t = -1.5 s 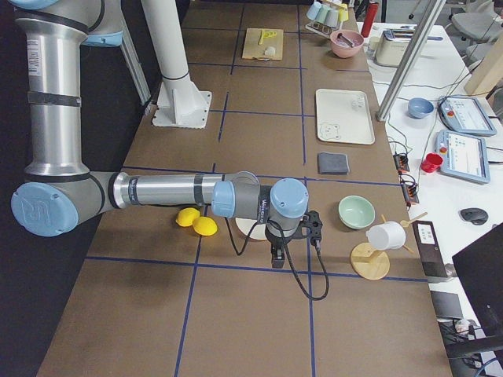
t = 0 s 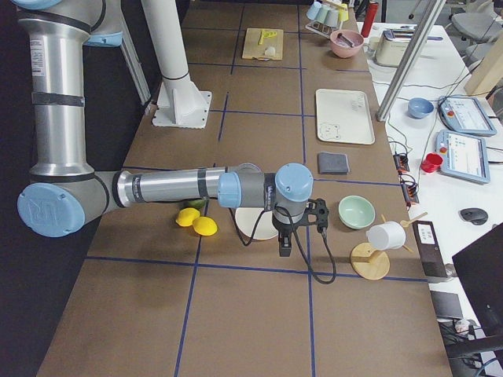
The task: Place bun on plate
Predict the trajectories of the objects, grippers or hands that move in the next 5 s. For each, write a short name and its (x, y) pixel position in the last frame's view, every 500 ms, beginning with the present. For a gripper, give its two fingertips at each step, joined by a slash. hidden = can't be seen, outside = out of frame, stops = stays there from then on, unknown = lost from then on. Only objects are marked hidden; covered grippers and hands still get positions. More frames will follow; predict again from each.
round cream plate: (257, 222) (259, 220) (262, 219) (263, 218) (263, 218) (263, 217) (267, 210) (271, 196) (276, 165) (281, 134) (284, 110)
robot's right gripper: (282, 223)/(283, 250) (275, 212)/(275, 236) (267, 228)/(266, 252) (267, 227)/(267, 249) (267, 229)/(266, 247) (265, 236)/(265, 244) (265, 237)/(264, 239) (271, 219)/(271, 221) (291, 181)/(291, 182) (289, 140)/(289, 141) (278, 120)/(278, 121)

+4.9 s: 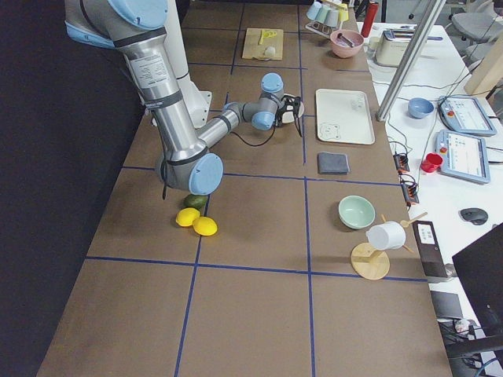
round cream plate: (285, 110) (281, 110) (277, 111) stops
robot's left gripper: outside outside outside outside outside/(285, 5) (278, 19)/(278, 26) (272, 39)/(272, 46) (269, 46)/(268, 54) (269, 48)/(269, 56) stops
robot's right gripper: (280, 122)/(280, 123) (272, 120)/(272, 120) (271, 121)/(271, 123) (273, 112)/(270, 123) (277, 108)/(276, 123) (287, 117)/(289, 133) (292, 142)/(296, 160) (289, 157)/(295, 177) stops

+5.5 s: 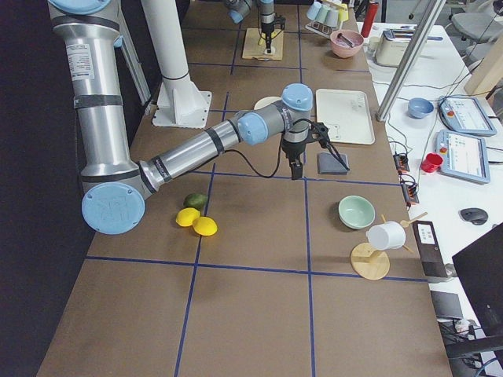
small white bun: (270, 52) (273, 50) (275, 53) (275, 68) (275, 83) (273, 95) (272, 105) (273, 109) stops
robot's left gripper: (269, 52)/(269, 54) (270, 49)/(270, 51) (277, 50)/(277, 52) (277, 61)/(277, 64) (274, 83)/(275, 86) (271, 98)/(272, 101) (272, 106)/(272, 109) (273, 109)/(274, 113) (272, 106)/(274, 115) (278, 96)/(279, 107) (289, 59)/(288, 69)
robot's right gripper: (289, 158)/(295, 179) (289, 159)/(294, 179) (288, 161)/(294, 181) (286, 167)/(291, 188) (281, 198)/(287, 222) (281, 223)/(285, 249) (281, 225)/(285, 252) (281, 225)/(285, 252) (281, 225)/(285, 252) (281, 227)/(284, 253) (282, 231)/(286, 258)

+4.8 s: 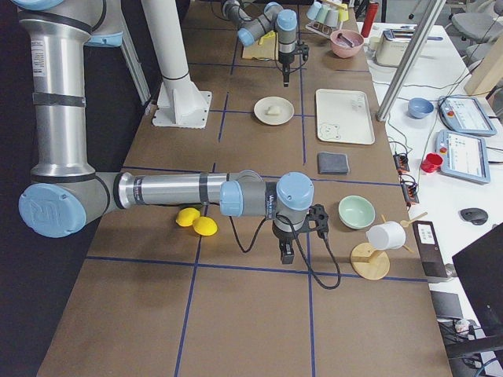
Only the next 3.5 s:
robot's left gripper: (285, 78)/(285, 89) (294, 39)/(292, 49) (300, 6)/(296, 14) outside outside stops

